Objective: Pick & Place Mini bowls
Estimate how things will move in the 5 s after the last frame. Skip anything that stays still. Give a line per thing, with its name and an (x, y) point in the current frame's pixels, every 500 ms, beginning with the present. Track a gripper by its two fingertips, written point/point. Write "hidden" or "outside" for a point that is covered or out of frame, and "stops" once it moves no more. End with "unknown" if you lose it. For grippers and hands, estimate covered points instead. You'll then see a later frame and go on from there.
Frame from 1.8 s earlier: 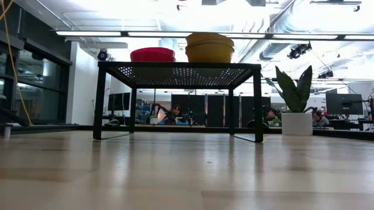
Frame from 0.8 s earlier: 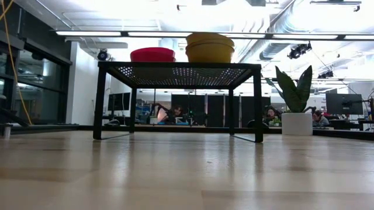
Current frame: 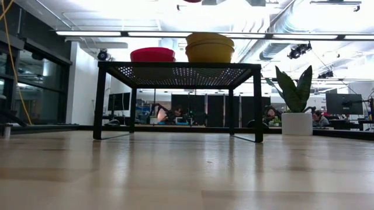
red mini bowl: (192, 0) (188, 0) (185, 1) hidden hidden hidden (132, 0) (132, 4) (148, 21) (152, 34) (152, 46)
robot's left gripper: outside outside outside outside outside outside outside outside (137, 21)/(137, 21) (141, 34)/(141, 34) (142, 44)/(142, 44)

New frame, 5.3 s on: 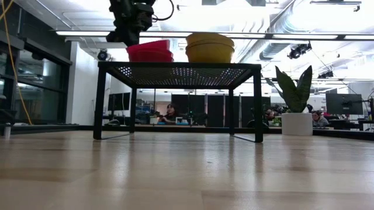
robot's left gripper: (137, 47)/(137, 47) (135, 49)/(135, 49) (136, 49)/(137, 48) (138, 44)/(142, 39) (139, 23)/(141, 20) (159, 14)/(159, 14) outside (107, 13)/(107, 13) (97, 29)/(96, 29) (99, 35)/(98, 35) (98, 35)/(98, 35)
robot's right gripper: outside outside outside outside outside outside outside/(309, 2) (290, 18)/(294, 30) (274, 26)/(278, 37) (261, 18)/(266, 30) (261, 21)/(264, 35)

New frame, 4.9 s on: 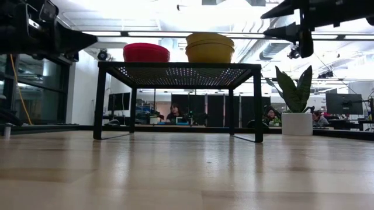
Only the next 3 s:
robot's left gripper: (98, 35)/(98, 35) (100, 38)/(100, 38) (100, 39)/(100, 39) (99, 49)/(99, 49) stops
robot's right gripper: (259, 18)/(261, 31) (276, 28)/(275, 42) (287, 40)/(285, 52) (288, 54)/(285, 61) stops

